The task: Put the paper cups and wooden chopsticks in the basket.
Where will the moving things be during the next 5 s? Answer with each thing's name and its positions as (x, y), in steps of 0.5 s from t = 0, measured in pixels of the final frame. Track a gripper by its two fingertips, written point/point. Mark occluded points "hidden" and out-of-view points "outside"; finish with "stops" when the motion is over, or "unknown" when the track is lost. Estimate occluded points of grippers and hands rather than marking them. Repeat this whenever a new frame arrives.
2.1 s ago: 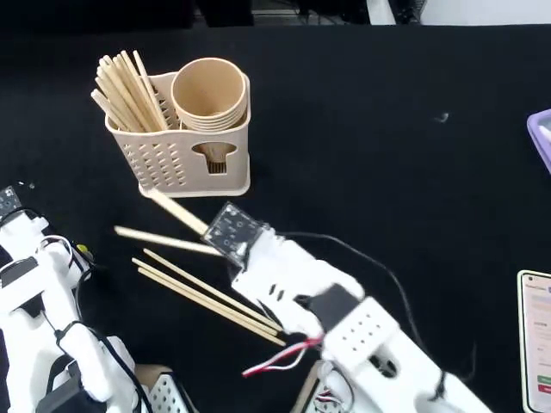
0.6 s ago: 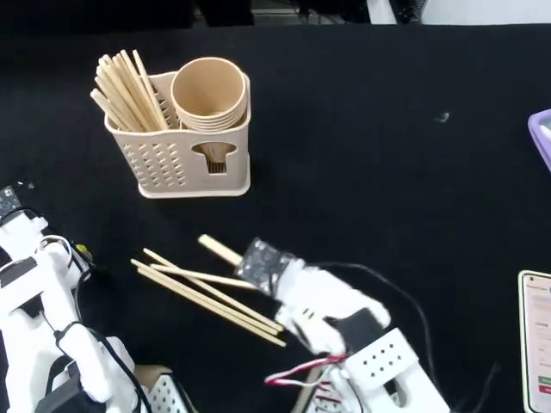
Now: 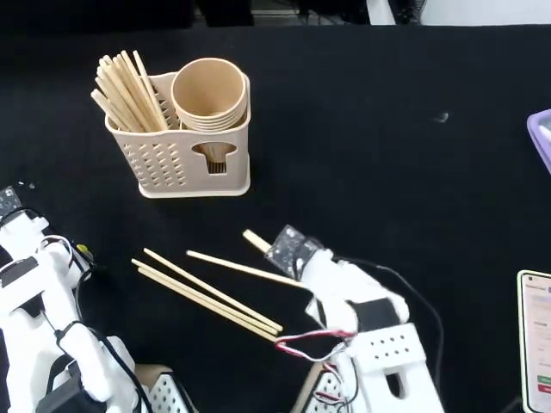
wooden chopstick: (307, 282) (308, 279) (308, 279) (310, 284) (313, 288) (266, 216) (175, 122) (106, 44) (113, 74) (121, 104) (128, 133)
wooden chopstick: (310, 279) (313, 275) (313, 275) (315, 280) (316, 285) (271, 213) (181, 119) (111, 41) (119, 68) (128, 95) (136, 121)
right gripper: (307, 291)/(316, 281) (300, 288)/(328, 269) (294, 278)/(326, 258) (293, 278)/(313, 263) (291, 278)/(299, 268) (251, 209)/(261, 200) (163, 116)/(178, 106) (90, 35)/(107, 22) (132, 116)/(151, 99) (174, 196)/(195, 176) (215, 277)/(238, 252)

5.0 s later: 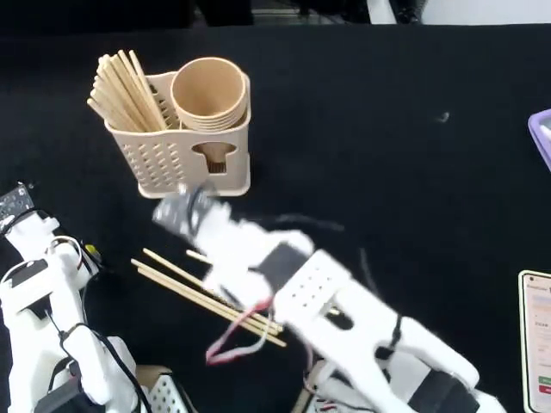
wooden chopstick: (213, 290) (213, 290) (215, 285) (231, 263) (241, 253) (253, 264) (264, 271) (267, 272) (271, 274) (221, 197) (142, 94)
wooden chopstick: (205, 297) (205, 297) (209, 290) (230, 266) (241, 256) (252, 268) (261, 273) (263, 275) (267, 276) (216, 200) (134, 96)
wooden chopstick: (212, 307) (213, 304) (209, 294) (237, 267) (248, 258) (250, 268) (254, 274) (252, 278) (250, 286) (244, 302) (244, 303)
right gripper: (215, 277)/(238, 252) (211, 310)/(226, 284) (212, 298)/(219, 284) (227, 270)/(234, 260) (239, 260)/(247, 251) (246, 271)/(254, 259) (246, 275)/(260, 259) (242, 272)/(258, 255) (247, 267)/(255, 256) (197, 192)/(208, 179) (119, 88)/(136, 72)

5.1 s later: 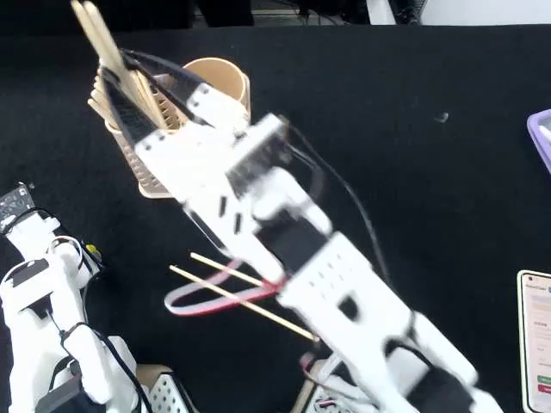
wooden chopstick: (266, 286) (266, 286) (266, 286) (266, 286) (266, 286) (265, 287) (264, 288) (259, 285) (219, 225) (146, 102) (118, 67)
wooden chopstick: (126, 72) (134, 95) (141, 114) stops
wooden chopstick: (117, 74) (127, 100) (134, 121) stops
wooden chopstick: (244, 303) (244, 303) (244, 303) (244, 303) (244, 304) (244, 305) (246, 301) (247, 289) (212, 226) (141, 105) (113, 71)
right gripper: (102, 66)/(121, 50) (106, 71)/(128, 50) (127, 103)/(153, 79) (207, 237)/(232, 214) (230, 295)/(248, 269) (231, 304)/(245, 279) (236, 299)/(244, 281) (237, 287)/(244, 275) (206, 229)/(216, 219) (132, 104)/(147, 92) (96, 43)/(121, 25)

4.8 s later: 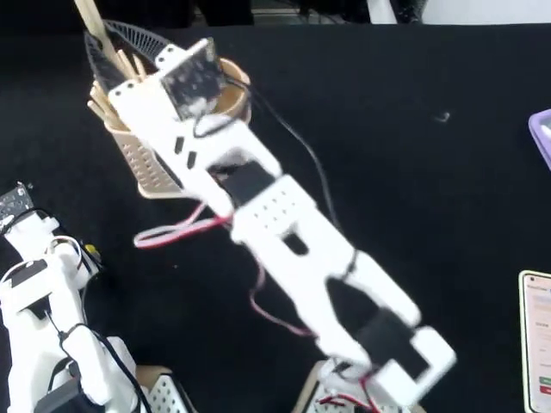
wooden chopstick: (110, 46) (130, 97) (138, 118) stops
wooden chopstick: (105, 49) (124, 103) (132, 126) stops
smartphone in pale case: (541, 344) (541, 344) (541, 344) (541, 344) (541, 344) (541, 344) (541, 344) (541, 344) (541, 344) (543, 354) (547, 370)
left gripper: (96, 275)/(102, 268) (96, 275)/(102, 268) (94, 276)/(102, 270) (92, 276)/(100, 271) (106, 276)/(115, 274) (127, 280)/(136, 279) (131, 281)/(140, 281) stops
right gripper: (86, 33)/(103, 21) (111, 59)/(146, 30) (183, 110)/(216, 86) (288, 178)/(304, 171) (315, 217)/(326, 215) (326, 258)/(336, 255) (375, 277)/(386, 278) (386, 278)/(396, 280) (371, 277)/(381, 278) stops

